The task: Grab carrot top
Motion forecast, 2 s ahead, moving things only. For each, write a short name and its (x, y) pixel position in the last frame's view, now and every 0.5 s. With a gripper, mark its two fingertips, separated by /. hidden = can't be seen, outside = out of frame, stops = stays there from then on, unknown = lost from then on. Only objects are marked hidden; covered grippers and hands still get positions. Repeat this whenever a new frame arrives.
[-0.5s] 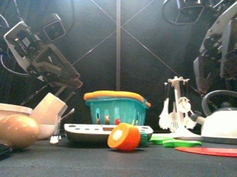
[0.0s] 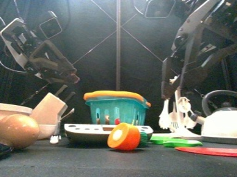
left gripper: (78, 81)/(77, 78) (75, 82)/(73, 80) (74, 82)/(73, 81) (73, 84)/(71, 82) (71, 87)/(69, 85)
right gripper: (164, 99)/(168, 98) (144, 100)/(153, 103) (134, 106)/(143, 105) (125, 119)/(133, 124) (122, 130)/(127, 140)

